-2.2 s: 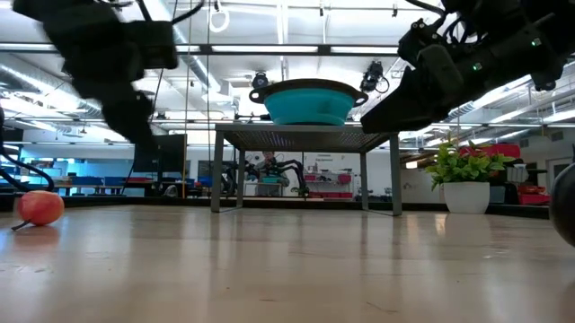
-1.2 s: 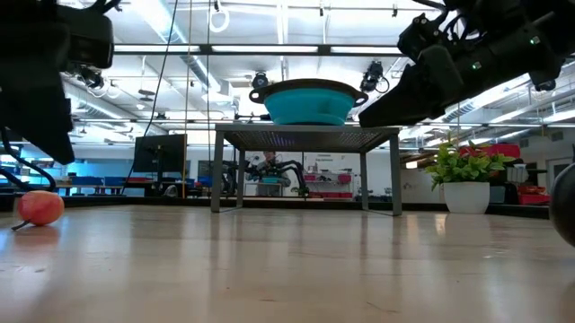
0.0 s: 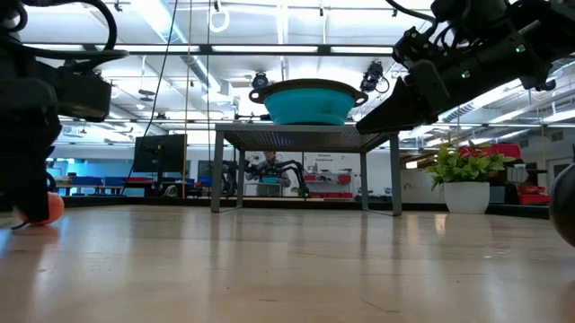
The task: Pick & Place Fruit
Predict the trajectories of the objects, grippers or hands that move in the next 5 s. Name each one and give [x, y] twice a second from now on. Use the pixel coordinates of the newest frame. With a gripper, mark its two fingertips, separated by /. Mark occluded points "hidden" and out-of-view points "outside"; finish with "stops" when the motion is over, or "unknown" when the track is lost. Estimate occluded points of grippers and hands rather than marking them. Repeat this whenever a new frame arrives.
red apple with stem: [40, 208] [40, 208] [59, 203] [118, 143] [186, 70] [250, 31] hidden [279, 41] hidden hidden hidden
robot's left gripper: [38, 221]/[42, 221] [36, 222]/[38, 222] [58, 218]/[60, 216] [87, 191]/[86, 180] [193, 84]/[193, 66] [255, 47]/[261, 39] [288, 14]/[299, 9] [281, 46]/[291, 40] [291, 63]/[300, 58] [291, 67]/[301, 62] [287, 73]/[303, 67]

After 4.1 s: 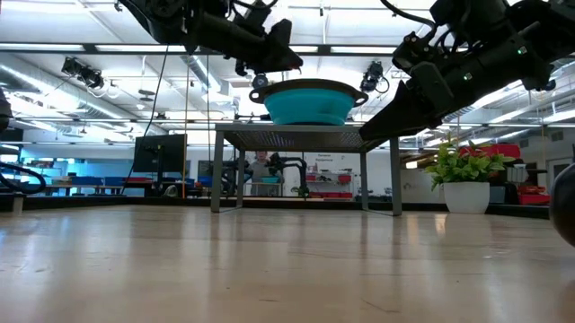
robot's left gripper: [292, 66]/[302, 61] [290, 70]/[301, 65] [286, 66]/[301, 58] [266, 36]/[274, 20] [203, 29]/outside [14, 50]/outside outside outside outside outside outside
robot's right gripper: [361, 134]/[362, 138] [361, 134]/[362, 138] [361, 134]/[363, 139] [361, 134]/[363, 139] [361, 134]/[362, 138] [358, 131]/[359, 134] [348, 118]/[350, 118] [348, 120]/[349, 121] [350, 125]/[350, 125] stops

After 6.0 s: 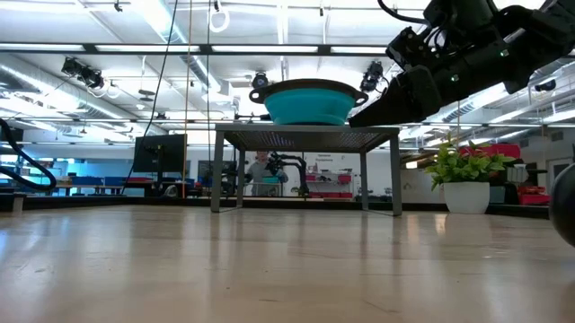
brown kiwi: hidden hidden hidden hidden hidden [291, 21] [297, 51] [300, 56] [303, 55] [296, 65] [292, 78]
robot's left gripper: outside outside outside [70, 119]/[25, 83] [263, 29]/[271, 18] [288, 29]/[299, 24] [291, 58]/[301, 51] [302, 62]/[312, 56] [299, 64]/[310, 58] [294, 72]/[307, 66] [283, 81]/[298, 77]
robot's right gripper: [350, 124]/[350, 124] [350, 124]/[350, 124] [349, 122]/[349, 123] [350, 123]/[350, 126] [345, 111]/[347, 117] [345, 114]/[352, 119] [351, 120]/[364, 119] [338, 104]/[346, 108] [335, 77]/[344, 82] [336, 85]/[344, 91] [336, 86]/[345, 91]

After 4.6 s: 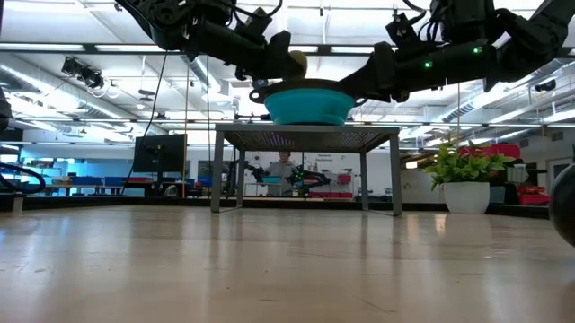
brown kiwi: [295, 68] [291, 80] hidden hidden hidden hidden hidden hidden hidden hidden hidden
robot's left gripper: [289, 74]/[303, 69] [282, 82]/[299, 77] [280, 84]/[300, 78] [292, 83]/[309, 70] [304, 67]/[320, 52] [311, 61]/[325, 43] [284, 28]/[297, 9] [288, 28]/[300, 3] [293, 10]/outside [294, 5]/outside [291, 1]/outside
robot's right gripper: [336, 86]/[344, 91] [336, 87]/[345, 91] [336, 86]/[345, 90] [339, 79]/[351, 86] [336, 70]/[334, 85] [340, 58]/[336, 78] [358, 40]/[344, 68] [376, 15]/[359, 52] [389, 18]/[373, 58] [399, 7]/[382, 49] [422, 10]/[398, 55]

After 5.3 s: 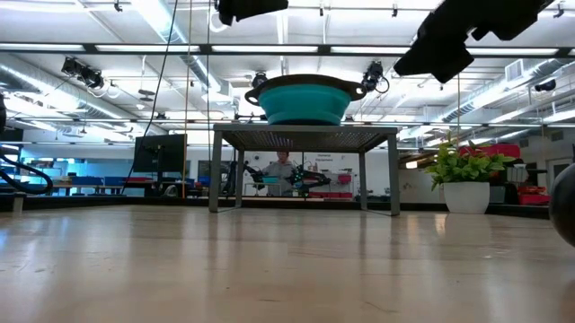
dark round fruit: [569, 205] [569, 205] [569, 205] [569, 205] [569, 205] [569, 205] [569, 205] [567, 205] [493, 165] [402, 115] [327, 72]
robot's left gripper: [288, 4]/outside [284, 10]/outside [284, 13]/outside [273, 28]/[289, 18] [273, 29]/[290, 18] [272, 31]/[289, 21] [272, 32]/[288, 22] [272, 33]/[288, 23] [272, 33]/[288, 23] [268, 36]/[285, 29] [252, 33]/[269, 27]
robot's right gripper: [431, 34]/[401, 72] [413, 47]/[387, 77] [425, 35]/[396, 71] [517, 79]/[462, 111] outside/[522, 108] outside/[556, 171] outside/[563, 227] outside/[561, 235] outside/[561, 233] [466, 106]/[421, 123] [306, 68]/[316, 73]

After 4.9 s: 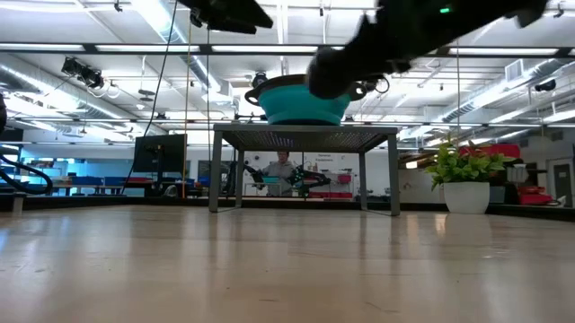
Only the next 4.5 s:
dark round fruit: [330, 75] [314, 58] [311, 54] [305, 59] [305, 66] [305, 64] [307, 74] hidden hidden hidden
robot's left gripper: [255, 31]/[273, 24] [249, 29]/[266, 21] [252, 28]/[268, 18] [252, 28]/[268, 18] [259, 34]/[276, 25] [261, 47]/[279, 42] [264, 49]/[283, 43] stops
robot's right gripper: [319, 77]/[325, 80] [293, 48]/[310, 51] [300, 53]/[318, 57] [291, 59]/[308, 62] [292, 65]/[308, 66] [293, 63]/[309, 62] [296, 75]/[313, 77] [297, 80]/[314, 83] [296, 80]/[315, 83] [292, 69]/[311, 72]

